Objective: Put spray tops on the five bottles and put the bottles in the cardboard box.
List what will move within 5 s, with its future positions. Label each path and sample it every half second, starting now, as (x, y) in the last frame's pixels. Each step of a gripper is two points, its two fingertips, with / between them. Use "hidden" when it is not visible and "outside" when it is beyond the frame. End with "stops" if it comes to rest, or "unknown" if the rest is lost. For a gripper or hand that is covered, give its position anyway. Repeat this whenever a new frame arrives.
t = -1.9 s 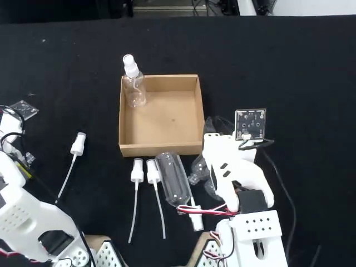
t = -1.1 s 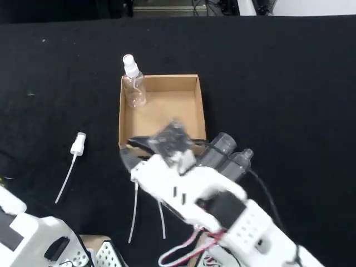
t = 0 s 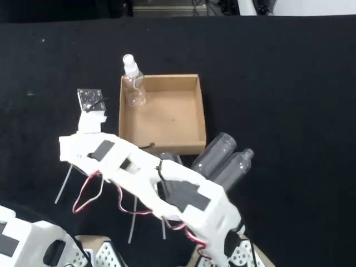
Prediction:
white spray top: (73, 160) (73, 160) (77, 161) (86, 165) (82, 151) (98, 130) (157, 111) (204, 93) (203, 82) (181, 76) (170, 77)
clear plastic bottle: hidden hidden hidden hidden hidden hidden (68, 120) (107, 121) (134, 126) (135, 129) (135, 129)
left gripper: outside outside outside outside outside (0, 144)/(11, 141) (32, 122)/(61, 121) (94, 104)/(130, 109) (125, 106)/(157, 116) (127, 110)/(157, 119) (127, 110)/(157, 120)
right gripper: (71, 150)/(88, 146) (71, 148)/(87, 146) (72, 147)/(87, 145) (79, 149)/(92, 147) (70, 130)/(84, 127) (83, 103)/(98, 98) (144, 81)/(162, 75) (195, 62)/(217, 58) (195, 56)/(220, 51) (175, 57)/(200, 50) (163, 58)/(187, 50)

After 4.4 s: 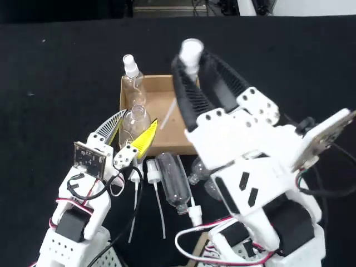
white spray top: (184, 76) (172, 77) (161, 78) (148, 81) (134, 95) (138, 117) (135, 117) (125, 107) (124, 95) (129, 92) (127, 95)
clear plastic bottle: (135, 129) (135, 129) (135, 130) (135, 130) (134, 130) (134, 130) (134, 128) (129, 119) (130, 108) (133, 106) (130, 110)
left gripper: (127, 110)/(157, 119) (127, 110)/(157, 120) (127, 111)/(157, 121) (127, 111)/(157, 122) (127, 112)/(158, 122) (126, 112)/(158, 121) (125, 110)/(155, 119) (114, 102)/(146, 105) (116, 91)/(145, 93) (121, 89)/(149, 91) (118, 93)/(145, 95)
right gripper: (177, 57)/(202, 50) (165, 58)/(190, 50) (154, 59)/(177, 50) (139, 62)/(160, 52) (120, 77)/(138, 65) (131, 97)/(150, 80) (167, 91)/(176, 85) (205, 104)/(212, 102) (219, 111)/(226, 109) stops

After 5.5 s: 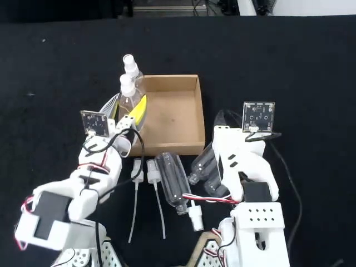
left gripper: (120, 93)/(146, 95) (120, 89)/(147, 91) (121, 88)/(147, 89) (121, 90)/(147, 91) (121, 91)/(147, 92) (121, 91)/(148, 92) (122, 91)/(154, 94) (120, 90)/(155, 94) (117, 102)/(149, 106) (114, 114)/(143, 118) (114, 118)/(140, 122)

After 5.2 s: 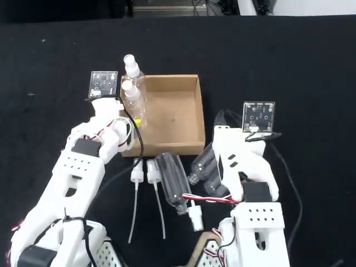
clear plastic bottle: (174, 181) (174, 181) (174, 181) (174, 181) (174, 181) (174, 181) (174, 181) (174, 181) (171, 182) (167, 183) (164, 184)
white spray top: (156, 190) (156, 190) (156, 190) (156, 190) (156, 190) (156, 190) (156, 190) (156, 190) (153, 190) (147, 191) (143, 191)
left gripper: (115, 118)/(140, 121) (118, 115)/(142, 120) (118, 113)/(145, 117) (117, 112)/(144, 115) (113, 115)/(139, 119) (110, 119)/(135, 123) (117, 138)/(141, 144) (145, 166)/(166, 175) (155, 175)/(178, 184) (153, 171)/(180, 176) (153, 174)/(179, 181)
right gripper: (219, 111)/(226, 110) (219, 112)/(226, 111) (219, 112)/(226, 111) (219, 112)/(226, 111) (219, 112)/(226, 111) (219, 112)/(226, 111) (234, 116)/(241, 116) (271, 127)/(278, 126) (289, 139)/(295, 140) (293, 153)/(299, 155) (293, 157)/(299, 159)

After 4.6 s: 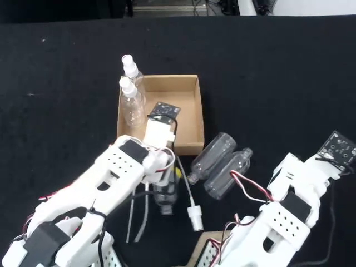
clear plastic bottle: (166, 183) (164, 184) (163, 186) (162, 188) (150, 182) (121, 161) (92, 140) (55, 136) (33, 164) (36, 178) (39, 179)
white spray top: (134, 190) (130, 190) (125, 189) stops
white spray top: (146, 191) (142, 191) (138, 191) stops
left gripper: (153, 171)/(180, 175) (153, 175)/(179, 183) (153, 179)/(178, 191) (156, 179)/(179, 192) (146, 170)/(170, 182) (115, 150)/(141, 161) (84, 130)/(113, 140) (44, 122)/(73, 127) (20, 153)/(46, 148) (19, 172)/(44, 162) (18, 175)/(38, 165)
right gripper: (294, 156)/(300, 159) (293, 157)/(299, 159) (291, 157)/(298, 159) (290, 158)/(296, 160) (289, 159)/(295, 161) (289, 160)/(295, 162) (288, 160)/(294, 162) (278, 157)/(284, 158) (225, 143)/(232, 142) (193, 145)/(200, 142) (191, 151)/(197, 149)

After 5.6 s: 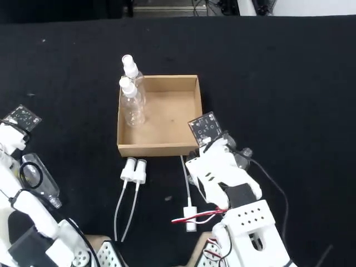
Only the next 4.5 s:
clear plastic bottle: (41, 179) (58, 178) (73, 173) (76, 172) (75, 173) (74, 174) (74, 172) (75, 170) (67, 170) (25, 174)
left gripper: (14, 179)/(26, 170) (36, 178)/(49, 186) (52, 182)/(65, 194) (53, 179)/(67, 196) (52, 171)/(69, 194) (51, 164)/(70, 193) (61, 160)/(80, 186) (72, 158)/(91, 179) (66, 157)/(82, 177) (27, 162)/(46, 181)

